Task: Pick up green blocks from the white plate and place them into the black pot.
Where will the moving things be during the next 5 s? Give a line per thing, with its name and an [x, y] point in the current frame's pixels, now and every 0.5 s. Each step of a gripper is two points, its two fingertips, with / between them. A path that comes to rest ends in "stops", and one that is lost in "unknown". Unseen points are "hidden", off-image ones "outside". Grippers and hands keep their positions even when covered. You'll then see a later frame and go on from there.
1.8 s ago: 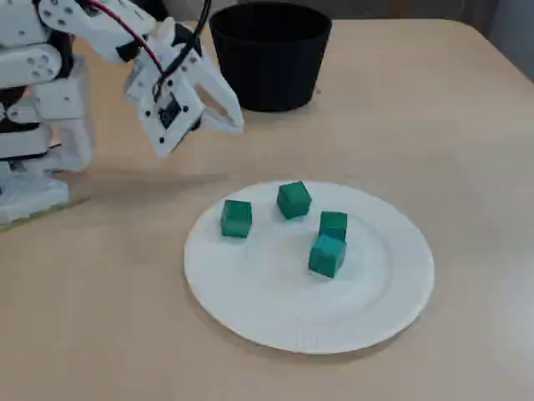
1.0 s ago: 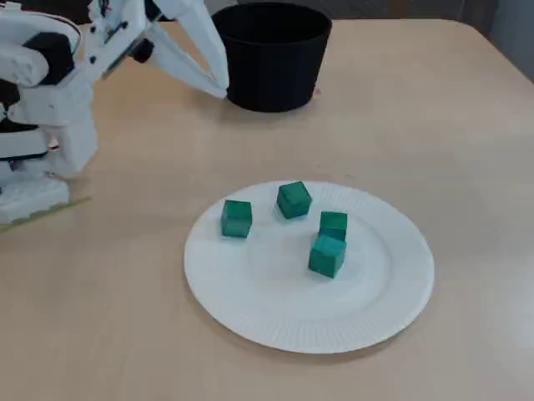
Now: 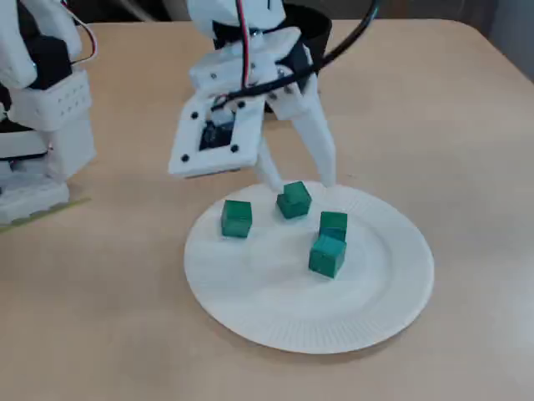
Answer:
gripper: [286, 194]/[325, 190] [292, 228]/[353, 236] [289, 245]/[344, 260] [334, 264]/[353, 269] [408, 108]/[432, 99] [302, 2]/outside [279, 26]/[291, 11] [287, 19]/[289, 17] [289, 141]/[289, 141] [310, 180]/[318, 178] [311, 201]/[358, 194]

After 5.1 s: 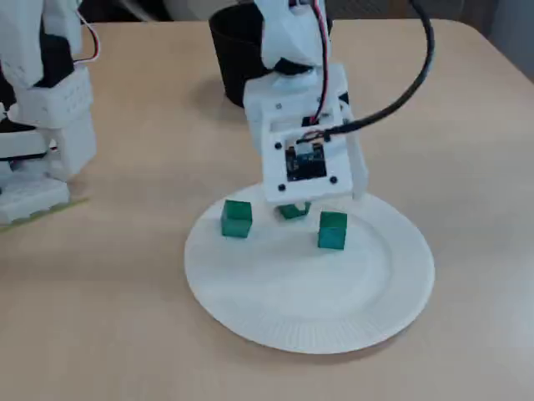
green block: [332, 230] [332, 230] hidden hidden [344, 2] hidden hidden hidden hidden hidden hidden
gripper: [309, 208]/[356, 202] [314, 231]/[365, 229] [328, 248]/[348, 248] [371, 197]/[394, 193] [342, 13]/outside [282, 17]/[290, 5] [274, 25]/[287, 7] [287, 96]/[287, 96] [286, 162]/[286, 162] [278, 190]/[337, 178] [273, 207]/[330, 199]

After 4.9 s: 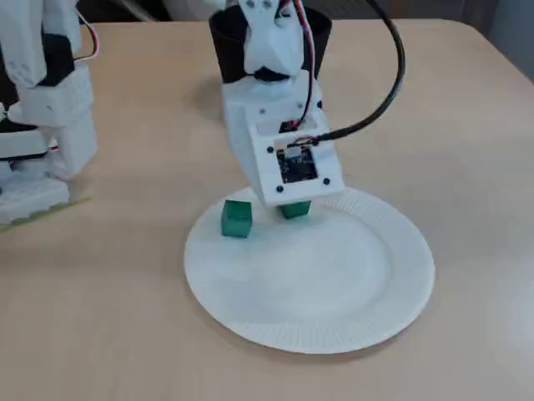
green block: [294, 200] [291, 200] [333, 154] hidden hidden hidden hidden hidden hidden hidden hidden
gripper: [274, 204]/[332, 196] [283, 214]/[304, 211] [325, 166]/[345, 159] outside [275, 21]/[285, 6] [289, 36]/[292, 33] [269, 132]/[269, 132] [244, 193]/[244, 193] [241, 209]/[289, 203] [232, 217]/[301, 212] [247, 213]/[310, 206]

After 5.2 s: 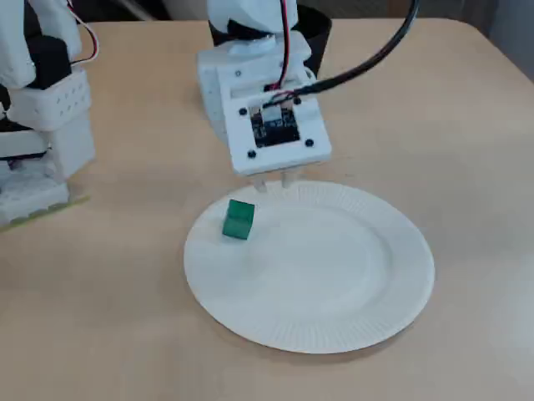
gripper: [269, 194]/[288, 190] [234, 181]/[286, 180] [218, 195]/[270, 201] [204, 205]/[257, 215] [208, 215]/[227, 220] [343, 109]/[363, 98] outside outside outside outside [213, 94]/[213, 94]

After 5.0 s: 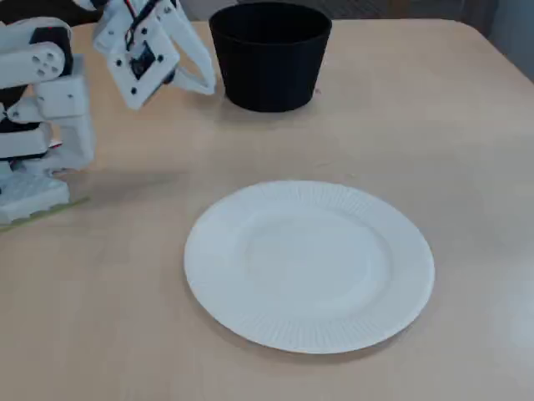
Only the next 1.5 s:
gripper: [213, 94]/[213, 94] [202, 141]/[202, 141] stops

